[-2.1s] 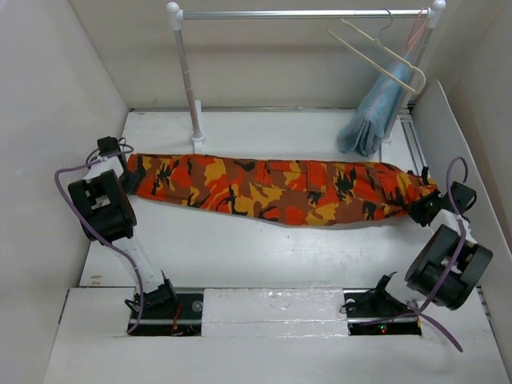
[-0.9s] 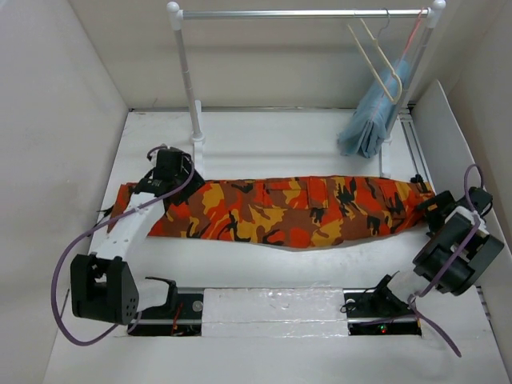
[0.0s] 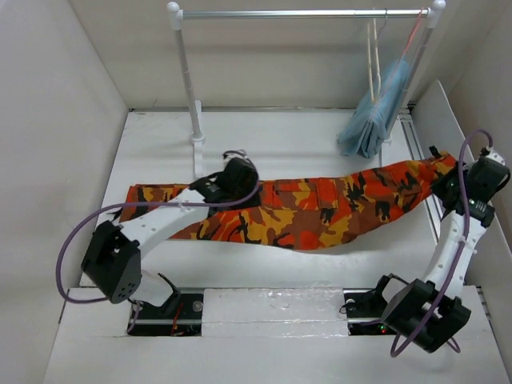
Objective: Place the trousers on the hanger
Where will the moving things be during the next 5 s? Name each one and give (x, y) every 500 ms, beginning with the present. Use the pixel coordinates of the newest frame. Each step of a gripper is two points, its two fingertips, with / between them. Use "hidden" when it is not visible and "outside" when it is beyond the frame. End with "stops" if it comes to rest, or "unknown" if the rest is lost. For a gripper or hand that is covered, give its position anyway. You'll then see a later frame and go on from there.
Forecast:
orange camouflage trousers: (293, 206) (302, 201) (308, 198) (277, 207) (255, 219) (250, 222) (251, 222) (255, 222) (259, 213) (252, 207) (242, 214)
robot's left gripper: (242, 203)/(259, 201) (290, 226)/(306, 229) (272, 201)/(288, 200) (185, 171)/(199, 161) (143, 138)/(159, 123) (165, 209)/(185, 194) (161, 238)/(183, 214) (170, 241)/(184, 220) (212, 157)/(213, 155) (165, 184)/(166, 182) (152, 225)/(165, 200)
robot's right gripper: (437, 183)/(437, 183) (455, 137)/(455, 137) (389, 134)/(389, 134) (272, 138)/(272, 138) (196, 225)/(215, 203) (287, 211)/(291, 209) (287, 225)/(303, 212) (298, 223)/(313, 210) (313, 219)/(328, 208) stops

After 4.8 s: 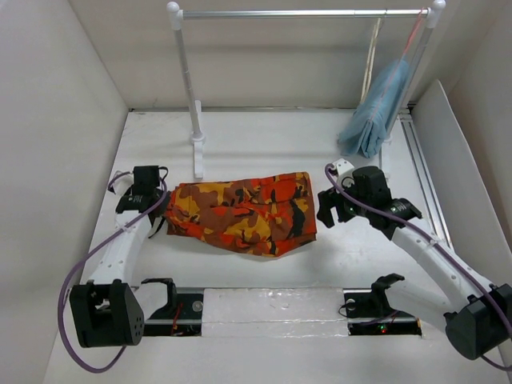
cream hanger: (371, 58) (373, 58) (374, 58) (375, 58) (375, 58) (375, 58) (373, 55) (369, 46) (360, 57) (331, 94) (315, 133)
robot's left gripper: (162, 203)/(164, 201) (132, 201)/(147, 173) (189, 227)/(202, 212) (193, 194)/(198, 189) (233, 151)/(234, 151) (270, 192)/(272, 192) (266, 194)/(270, 194) (264, 184)/(274, 183) (267, 154)/(283, 153) (307, 116)/(326, 113) (312, 139)/(328, 134)
robot's right gripper: (317, 216)/(335, 205) (305, 219)/(324, 211) (317, 225)/(317, 225) (320, 218)/(337, 214) (371, 68)/(373, 67) (369, 72)/(390, 67) (382, 82)/(384, 81) (377, 71)/(377, 71) (377, 82)/(377, 82) (355, 123)/(355, 123) (329, 165)/(329, 165)

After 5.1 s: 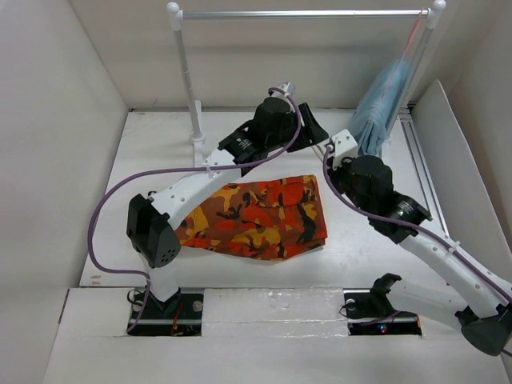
orange camouflage trousers: (242, 217) (242, 217) (242, 217) (242, 217) (242, 217) (242, 217) (240, 216) (274, 208) (274, 212) (275, 208) (277, 205)
cream hanger: (313, 138) (312, 136) (317, 192) (326, 216) (320, 219) (319, 218) (317, 216) (295, 210) (273, 214) (273, 210) (275, 202)
robot's left gripper: (313, 139)/(327, 135) (319, 144)/(322, 143) (316, 188)/(318, 188) (325, 211)/(327, 210) (316, 214)/(318, 213) (315, 213)/(317, 212) (313, 212)/(315, 211) (293, 207)/(295, 206) (271, 210)/(273, 209) (273, 209)/(275, 209) (275, 194)/(278, 193)
robot's right gripper: (329, 166)/(329, 166) (331, 171)/(331, 171) (323, 204)/(348, 189) (335, 210)/(335, 210) (327, 211)/(331, 210) (317, 209)/(324, 207) (315, 207)/(315, 207) (350, 190)/(350, 190) (357, 198)/(357, 198) (353, 194)/(353, 194) (343, 187)/(361, 188)

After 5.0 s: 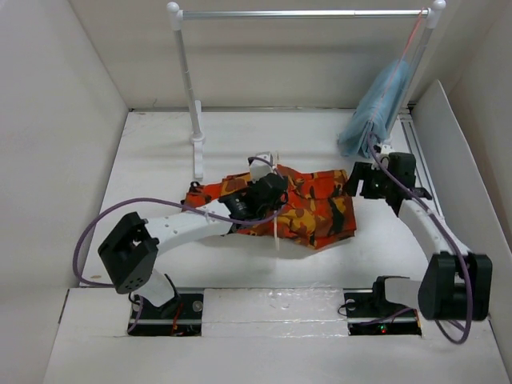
orange camouflage trousers: (277, 206) (276, 187) (278, 192) (275, 187) (271, 182) (279, 176) (301, 144) (333, 125) (352, 120) (354, 113) (363, 113)
cream hanger: (275, 202) (286, 162) (295, 166) (291, 162) (282, 151) (293, 132) (314, 93) (343, 64) (357, 54) (362, 45) (375, 48)
robot's left gripper: (276, 194)/(278, 193) (283, 136)/(286, 136) (284, 153)/(287, 153) (284, 156)/(287, 156) (274, 144)/(297, 141) (250, 107)/(282, 100) (229, 116)/(260, 108) (235, 140)/(265, 134) (230, 154)/(259, 148) stops
robot's right gripper: (343, 187)/(361, 188) (316, 177)/(331, 164) (265, 200)/(276, 190) (260, 199)/(265, 196) (264, 191)/(265, 190) (281, 153)/(283, 153) (307, 110)/(308, 110) (359, 58)/(361, 58) (371, 48)/(373, 49) (394, 33)/(395, 33) (394, 38)/(396, 39)

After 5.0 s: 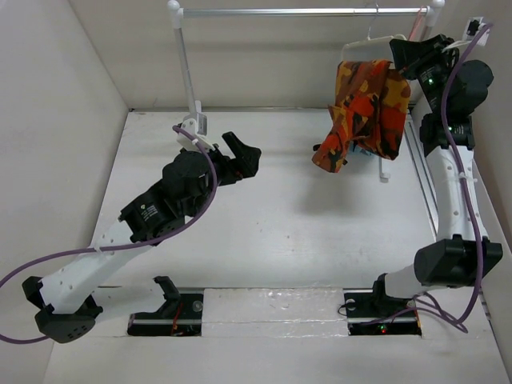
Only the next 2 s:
orange camouflage trousers: (365, 113) (343, 113) (337, 86) (336, 90) (337, 93)
cream hanger: (376, 47) (364, 55) (350, 58) stops
robot's left gripper: (229, 156)/(259, 150) (229, 158)/(259, 152) (233, 159)/(262, 154) (250, 162)/(257, 161) (235, 189)/(258, 188)
robot's right gripper: (395, 38)/(397, 38) (364, 58)/(375, 59) (347, 89)/(373, 86) (383, 84)/(383, 84) (337, 193)/(362, 185)

